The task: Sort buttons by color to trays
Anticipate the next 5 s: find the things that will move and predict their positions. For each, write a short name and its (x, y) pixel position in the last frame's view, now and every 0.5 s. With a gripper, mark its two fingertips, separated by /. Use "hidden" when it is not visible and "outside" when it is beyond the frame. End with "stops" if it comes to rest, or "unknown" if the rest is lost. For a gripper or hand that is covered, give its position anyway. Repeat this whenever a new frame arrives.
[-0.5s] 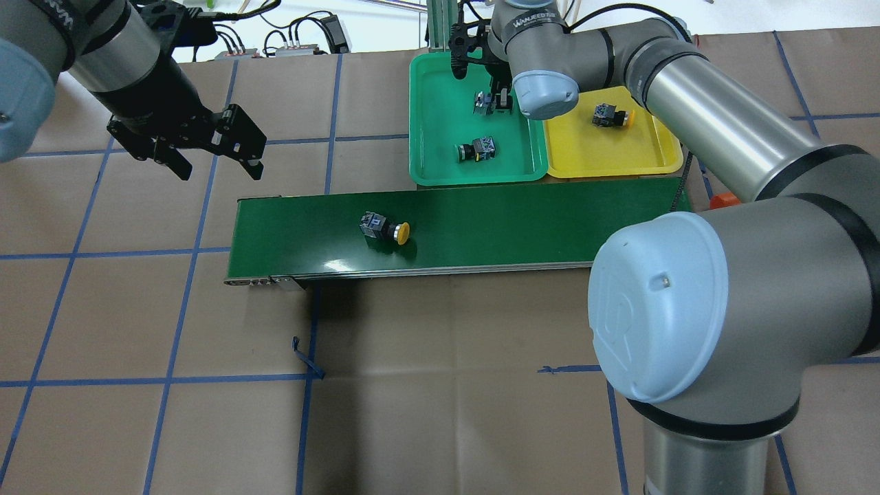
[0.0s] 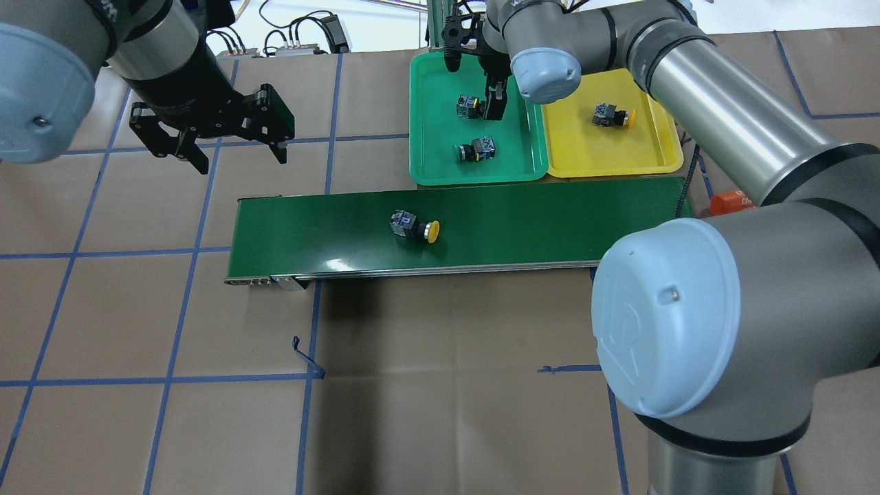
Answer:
yellow-capped push button: (414, 227) (443, 226) (472, 224) (501, 223) (523, 224) (554, 221) (586, 217) (616, 200) (615, 138) (606, 109) (595, 117)
robot's left gripper: (210, 168)/(282, 158) (220, 157)/(291, 148) (216, 153)/(288, 146) (217, 151)/(289, 145) (220, 152)/(291, 147) (218, 152)/(289, 148) (216, 152)/(288, 148) (218, 155)/(289, 152) (218, 159)/(290, 156) stops
robot's right gripper: (490, 116)/(491, 77) (517, 139)/(516, 98) (520, 191)/(528, 147) (501, 226)/(513, 182) (515, 231)/(518, 184) (541, 233)/(543, 186) (584, 239)/(586, 202) (619, 213)/(620, 198) (623, 147)/(623, 131) (604, 114)/(604, 99) (594, 121)/(595, 88)

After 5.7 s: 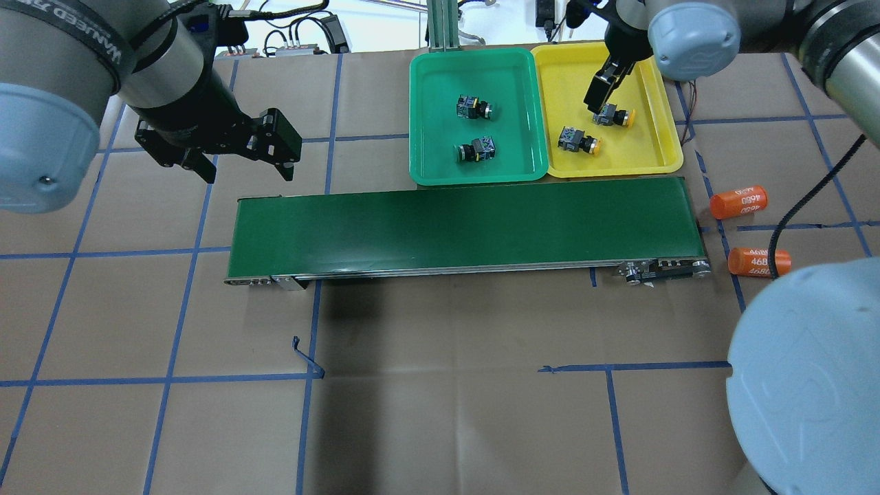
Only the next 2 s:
robot's right gripper: (595, 110)/(624, 74) (601, 107)/(659, 95) (614, 112)/(688, 120) (608, 134)/(685, 144) (606, 129)/(682, 138)

